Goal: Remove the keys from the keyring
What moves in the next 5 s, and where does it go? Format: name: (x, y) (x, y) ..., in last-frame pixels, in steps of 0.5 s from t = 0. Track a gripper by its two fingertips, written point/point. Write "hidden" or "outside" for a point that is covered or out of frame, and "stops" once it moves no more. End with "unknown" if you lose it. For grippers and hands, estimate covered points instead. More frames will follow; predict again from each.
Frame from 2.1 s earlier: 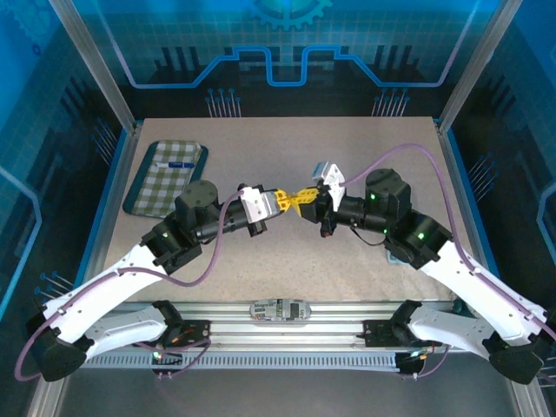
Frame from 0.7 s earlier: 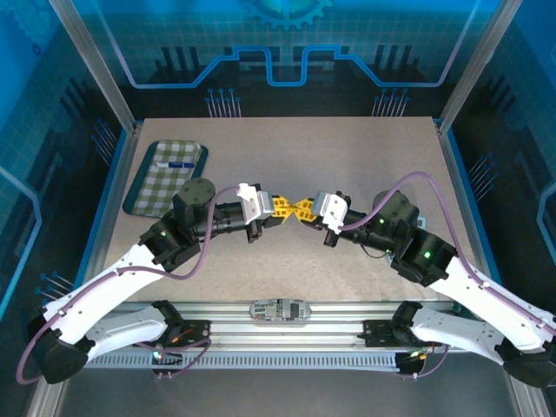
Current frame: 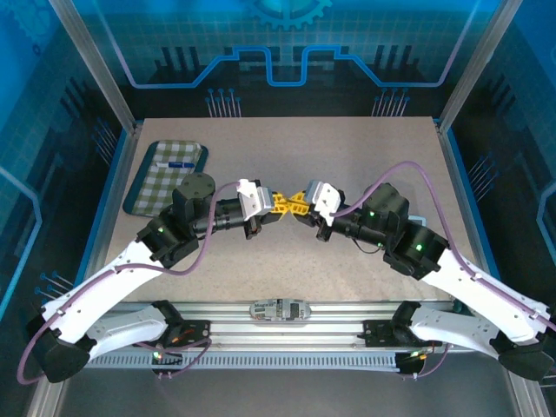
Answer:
robot's right gripper: (289, 204)/(291, 201) (293, 202)/(293, 201) (293, 202)/(293, 202) (289, 198)/(289, 197) (293, 199)/(294, 198) (296, 200)/(296, 200) (296, 203)/(296, 202) (296, 210)/(296, 209) (293, 211)/(293, 210) (294, 214)/(294, 213) (295, 216)/(295, 215)

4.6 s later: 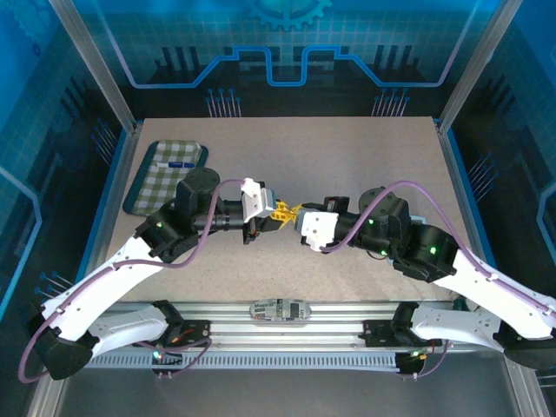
metal keyring with keys and yellow tags: (288, 215) (287, 216) (286, 216) (283, 218) (282, 219) (283, 218) (284, 216) (284, 212) (284, 203) (281, 195) (285, 194)
robot's left gripper: (291, 212)/(291, 212) (290, 213)/(291, 213) (289, 215)/(289, 216) (286, 216)/(286, 217) (282, 217)/(283, 218) (285, 216)/(285, 216) (286, 212)/(286, 213) (285, 208)/(285, 209) (284, 195)/(290, 211) (281, 177)/(293, 198) (283, 179)/(291, 192)
robot's right gripper: (294, 214)/(294, 213) (295, 216)/(295, 216) (291, 217)/(292, 217) (287, 220)/(287, 219) (285, 221)/(285, 221) (289, 216)/(289, 216) (283, 214)/(285, 209) (282, 205)/(282, 204) (286, 196)/(286, 196) (284, 192)/(285, 191) (285, 190)/(286, 189)

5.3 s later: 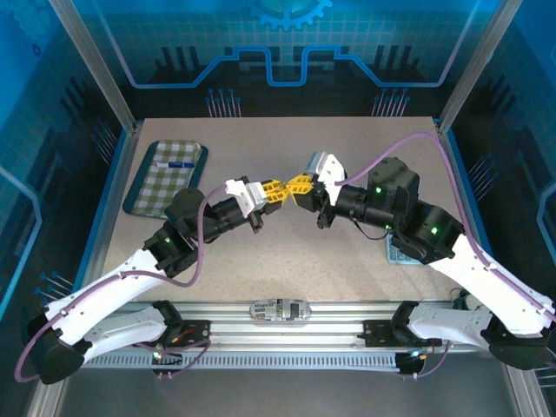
metal keyring with keys and yellow tags: (289, 192) (290, 197) (290, 205) (288, 207) (285, 204) (281, 199) stops
robot's right gripper: (289, 186)/(290, 186) (295, 192)/(295, 191) (295, 205)/(295, 204) (294, 211)/(295, 210) (291, 210)/(291, 209) (283, 204)/(288, 193) (283, 198)/(287, 190) (287, 186)/(288, 185) (286, 186)/(287, 185) (287, 189)/(288, 188) (287, 192)/(287, 191)

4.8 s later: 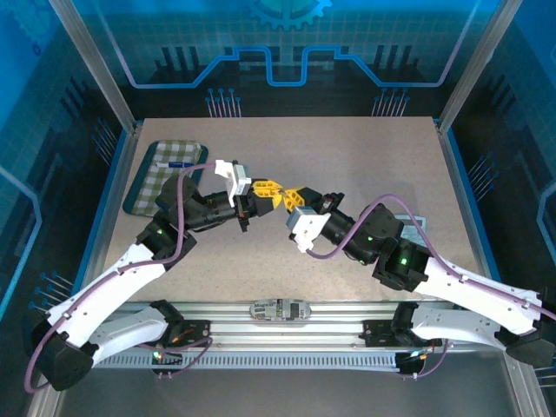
metal keyring with keys and yellow tags: (281, 196) (279, 194) (275, 190) (277, 190) (280, 190) (283, 191) hidden (285, 209) (284, 209) (285, 196) (288, 183)
robot's left gripper: (283, 189)/(283, 190) (282, 189)/(282, 190) (279, 186)/(279, 187) (279, 188)/(280, 189) (286, 188)/(286, 189) (289, 191)/(290, 192) (291, 202)/(291, 202) (290, 207)/(290, 208) (288, 206)/(288, 206) (277, 197)/(282, 207) (255, 182)/(270, 202)
robot's right gripper: (288, 191)/(288, 191) (284, 191)/(285, 190) (279, 186)/(280, 186) (280, 188)/(280, 187) (286, 188)/(286, 187) (290, 188)/(290, 188) (287, 193)/(287, 192) (286, 201)/(287, 200) (289, 205)/(289, 204) (285, 195)/(285, 194) (297, 178)/(297, 177)

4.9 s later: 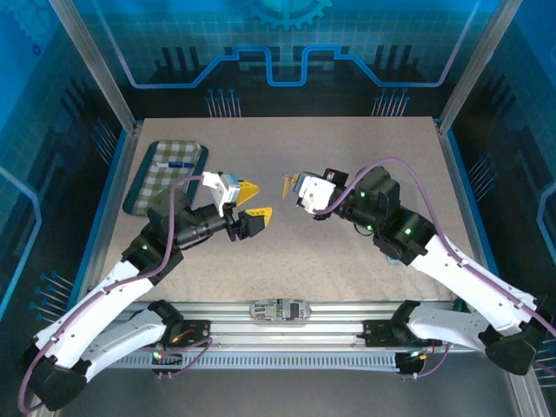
robot's left gripper: (259, 189)/(271, 208) (263, 152)/(274, 167) (282, 161)/(284, 174) (285, 165)/(285, 179) (286, 164)/(286, 177) (286, 171)/(286, 171) (285, 166)/(285, 166) (273, 152)/(277, 165) (259, 150)/(270, 163) (271, 163)/(277, 175) (281, 165)/(284, 177)

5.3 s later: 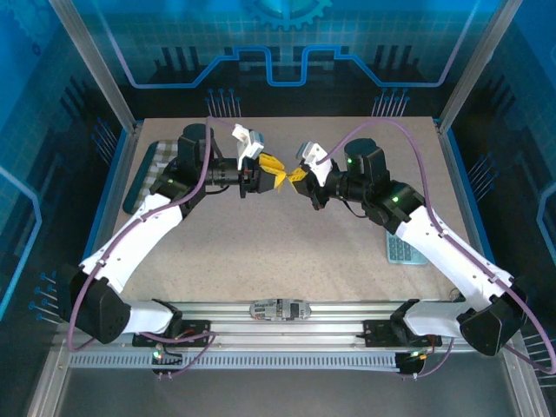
metal keyring with keys and yellow tags: (286, 179) (288, 179) (289, 180) (288, 179) (287, 181) (287, 180) (287, 180) (287, 178) (284, 174) (275, 183) (268, 193)
robot's left gripper: (283, 168)/(285, 175) (284, 172)/(285, 173) (284, 167)/(284, 167) (274, 156)/(278, 165) (271, 155)/(276, 169) (285, 167)/(286, 177) (286, 172)/(286, 173) (284, 166)/(284, 166) (281, 159)/(281, 159) (280, 157)/(280, 158) (278, 152)/(278, 152)
robot's right gripper: (291, 178)/(291, 178) (291, 179)/(292, 179) (293, 178)/(294, 178) (294, 181)/(294, 180) (293, 181)/(294, 181) (292, 179)/(292, 179) (291, 181)/(292, 180) (292, 177)/(292, 176) (289, 176)/(289, 176) (284, 178)/(285, 178) (272, 190)/(272, 189)

